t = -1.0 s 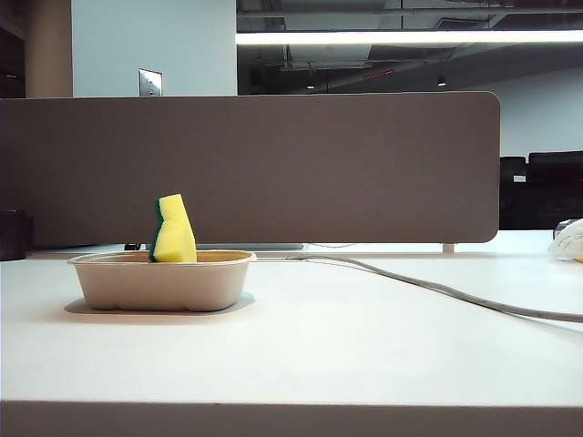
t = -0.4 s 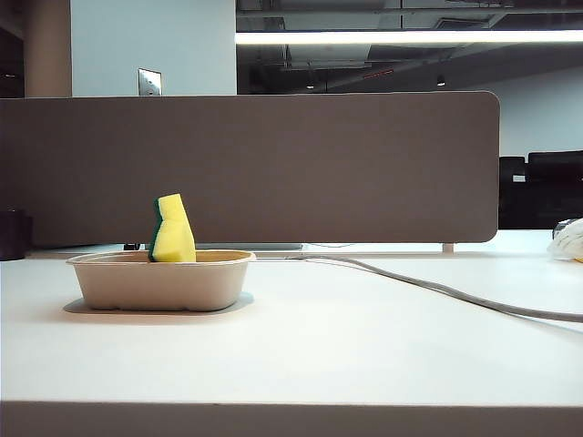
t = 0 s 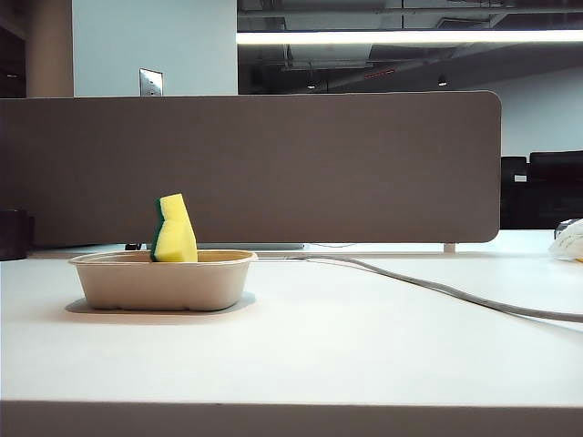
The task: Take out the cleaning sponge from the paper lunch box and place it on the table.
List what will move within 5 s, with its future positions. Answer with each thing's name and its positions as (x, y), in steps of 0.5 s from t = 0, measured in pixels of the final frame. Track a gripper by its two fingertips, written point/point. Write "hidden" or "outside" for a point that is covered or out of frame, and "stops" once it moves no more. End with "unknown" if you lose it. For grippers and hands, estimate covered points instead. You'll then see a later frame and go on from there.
yellow and green sponge: (173, 244) (173, 244) (173, 244) (160, 241) (225, 125) (369, 248) (444, 297) (451, 301) stops
robot's right gripper: outside (369, 73)/(393, 101) (127, 167)/(197, 198) (154, 242)/(160, 243) (207, 107)/(210, 108) (297, 213)/(357, 195) (306, 178)/(343, 166) outside outside outside outside

